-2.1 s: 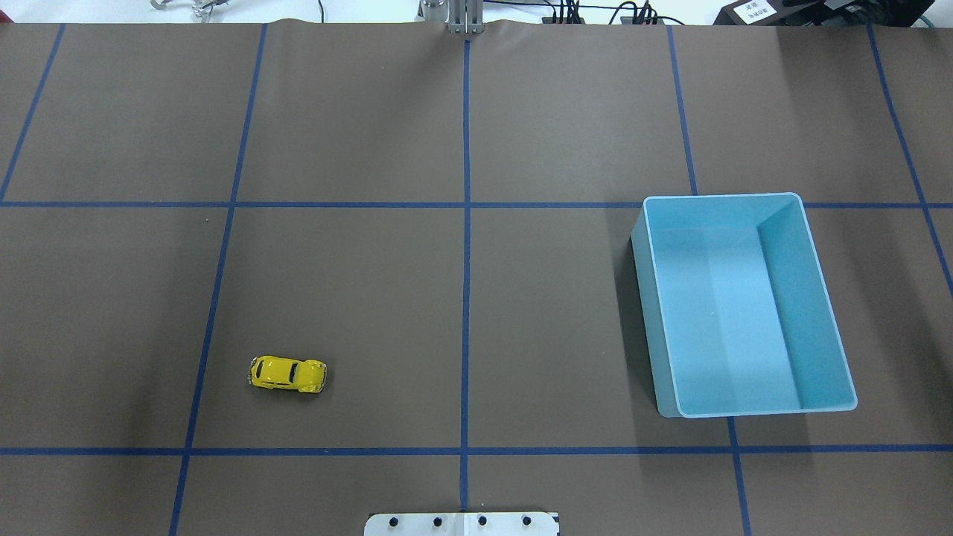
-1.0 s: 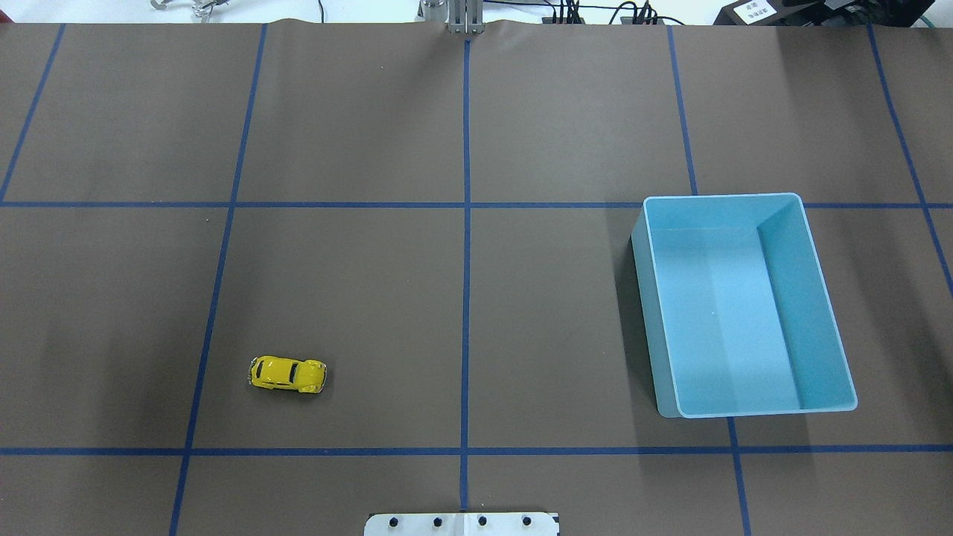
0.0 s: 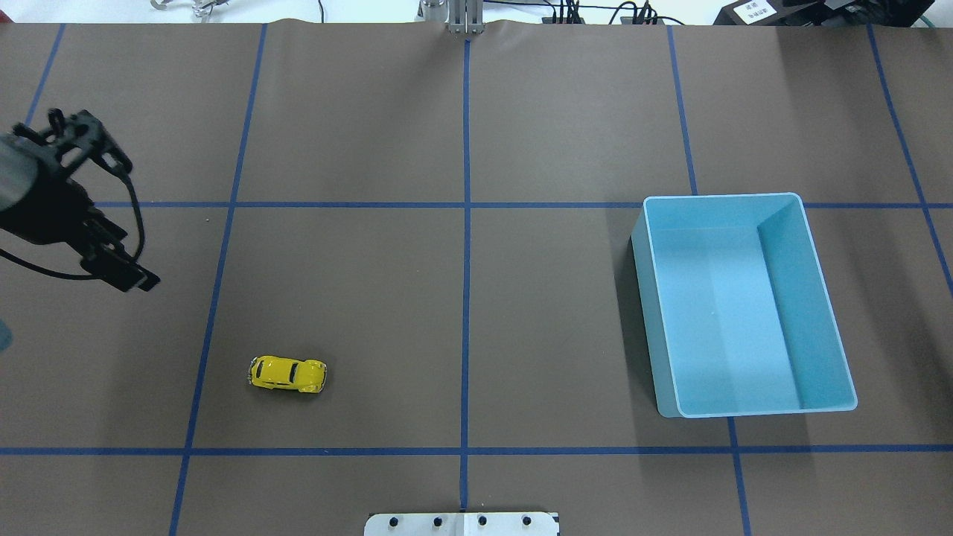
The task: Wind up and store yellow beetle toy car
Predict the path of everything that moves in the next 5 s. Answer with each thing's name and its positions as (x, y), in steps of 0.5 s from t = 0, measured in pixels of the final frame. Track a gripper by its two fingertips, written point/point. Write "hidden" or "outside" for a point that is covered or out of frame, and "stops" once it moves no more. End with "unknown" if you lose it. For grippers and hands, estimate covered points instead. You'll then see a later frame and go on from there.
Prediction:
robot's left gripper: (126, 240)/(154, 283) (230, 307)/(248, 368) (263, 359)/(268, 426) (288, 351)/(278, 415) (309, 329)/(298, 391) (308, 325)/(298, 384) (308, 337)/(297, 393) (312, 344)/(301, 397) (313, 346)/(302, 396) (312, 348)/(302, 395) (309, 353)/(303, 384)

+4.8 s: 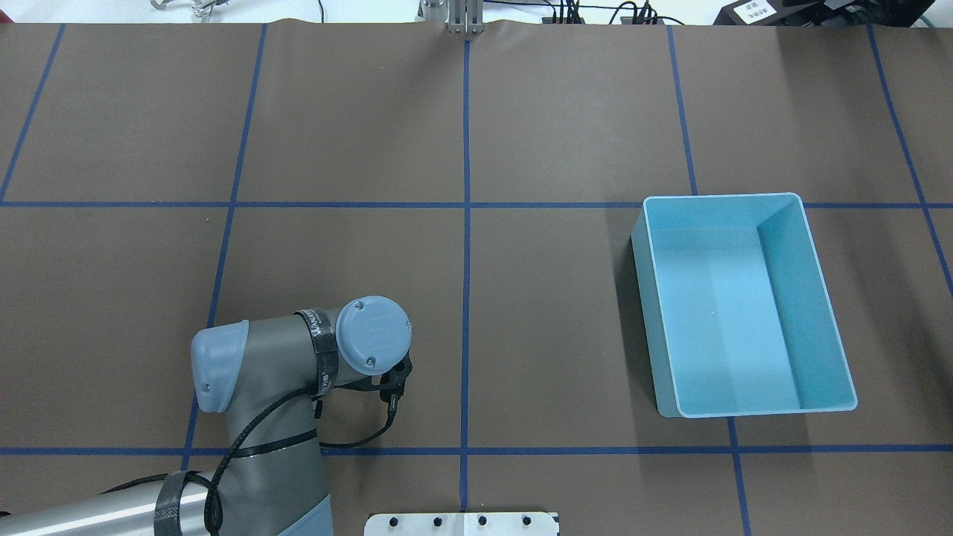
yellow beetle toy car: hidden hidden (246, 298) (231, 253) (236, 238) (237, 240) (238, 242) (236, 244) (230, 244) (226, 242) (221, 242)
robot's left gripper: (309, 354)/(302, 390) (294, 336)/(288, 368) (262, 276)/(254, 308) (244, 230)/(238, 258) (259, 224)/(253, 251) (264, 223)/(256, 250) (259, 229)/(252, 256) (254, 231)/(246, 258) (250, 231)/(242, 257) (246, 227)/(238, 254) (242, 228)/(233, 254)

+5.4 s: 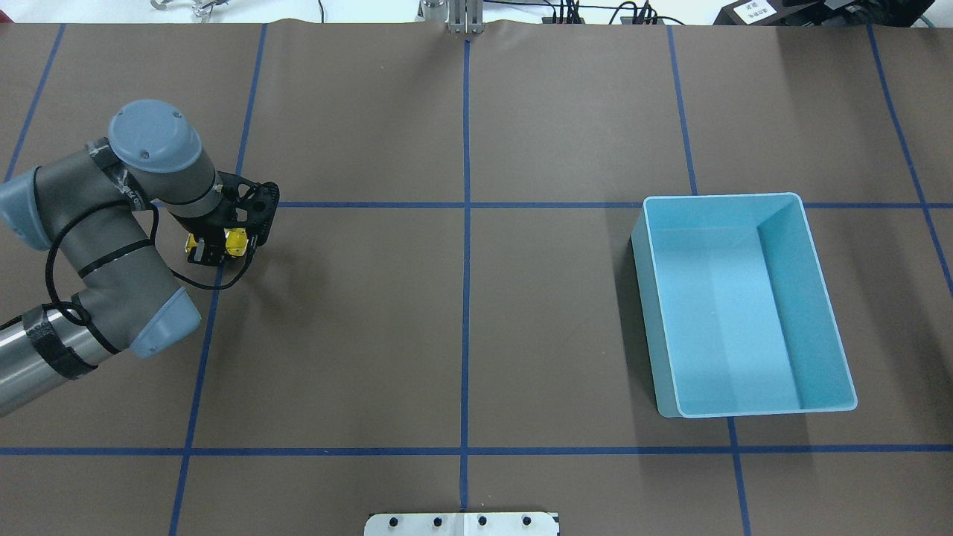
yellow beetle toy car: (217, 243) (207, 244) (193, 247) (178, 246) (164, 247) (153, 248) (143, 250) (133, 253) (120, 251) (106, 249) (111, 251)
robot's left gripper: (237, 230)/(229, 256) (227, 231)/(218, 257) (217, 235)/(208, 261) (203, 234)/(192, 260) (186, 234)/(175, 259) (178, 236)/(167, 261) (166, 237)/(154, 263) (158, 241)/(145, 266) (142, 238)/(129, 263) (131, 236)/(117, 262) (127, 237)/(112, 263)

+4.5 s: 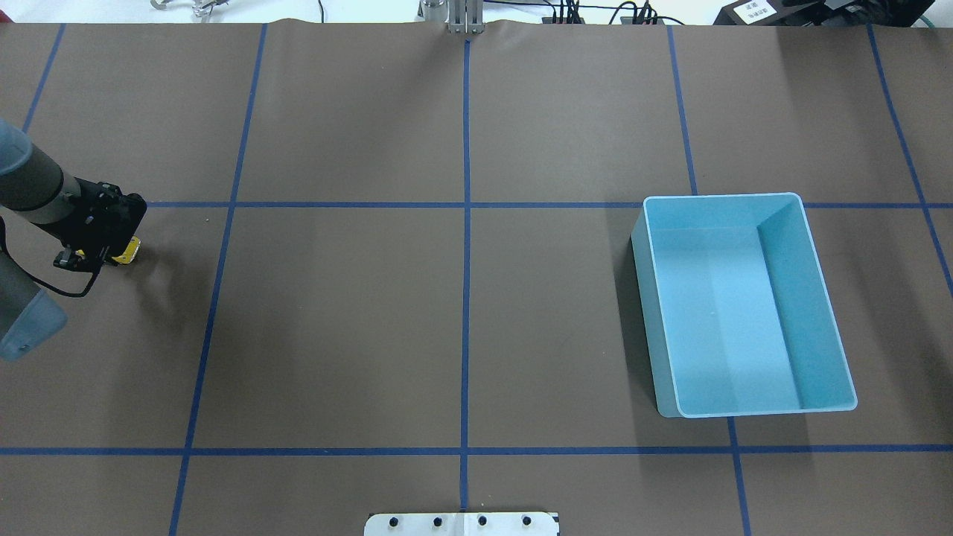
yellow beetle toy car: (106, 249) (111, 251) (269, 292) (449, 340) (587, 378) (615, 387) stops
robot's left gripper: (131, 236)/(117, 262) (127, 236)/(112, 263) (100, 204)/(85, 252) (71, 194)/(75, 242) (16, 185)/(51, 218) outside/(17, 197) outside outside outside stops
robot's right gripper: outside outside outside outside outside (934, 185)/outside (787, 235)/(849, 229) (727, 340)/(788, 316) (685, 390)/(732, 336) (653, 410)/(679, 343) (611, 397)/(626, 334)

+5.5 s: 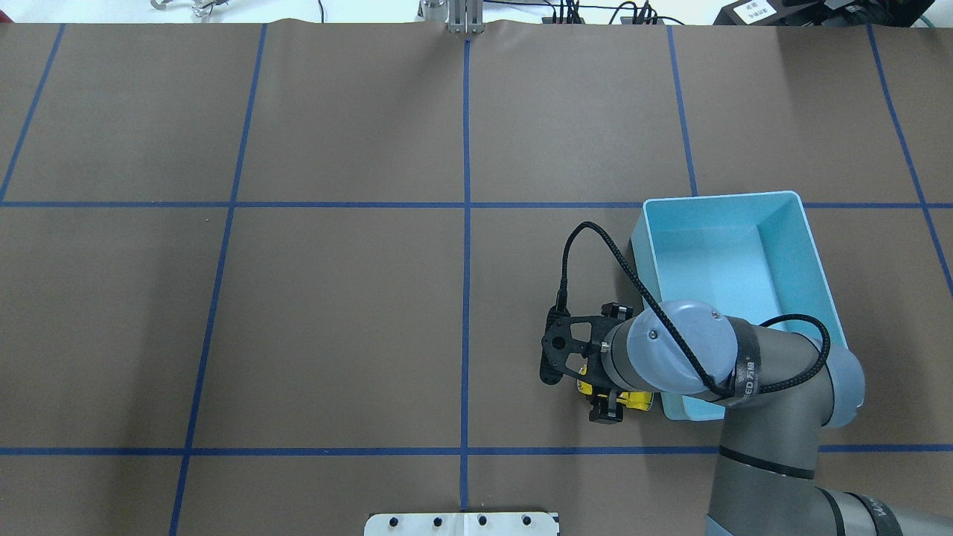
yellow beetle toy car: (615, 387) (615, 387) (615, 387) (615, 387) (615, 385) (609, 342) (603, 300) (622, 287) (664, 301) (706, 315) (730, 324)
robot's right gripper: (594, 395)/(601, 335) (599, 399)/(606, 341) (605, 406)/(612, 347) (608, 412)/(614, 354) (607, 414)/(612, 366) (600, 392)/(604, 363) (570, 332)/(576, 303) (651, 263)/(651, 232) (738, 291)/(733, 261) (733, 322)/(727, 295) (729, 339)/(722, 311)

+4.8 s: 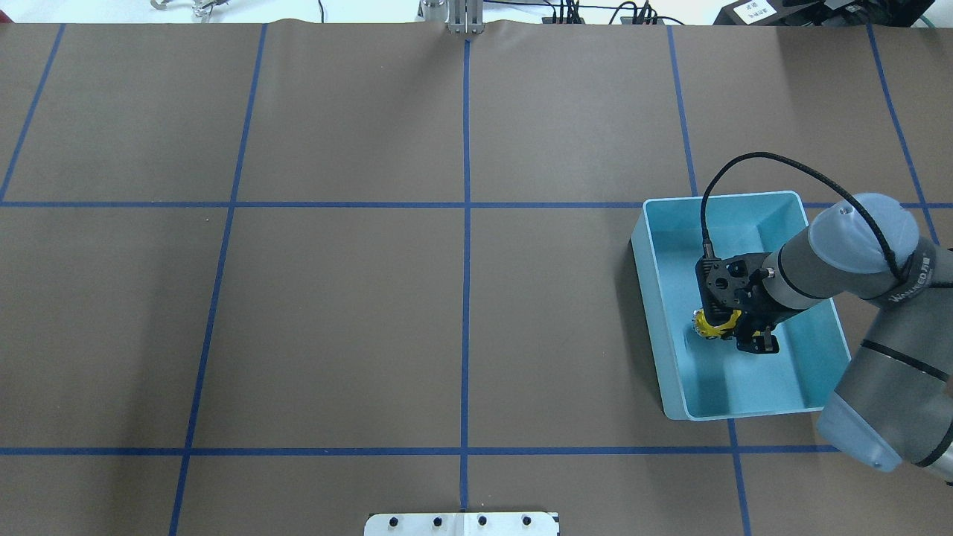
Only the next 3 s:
robot's right gripper: (728, 335)/(722, 308) (733, 348)/(723, 295) (778, 316)/(776, 254) (886, 233)/(923, 183) outside outside outside

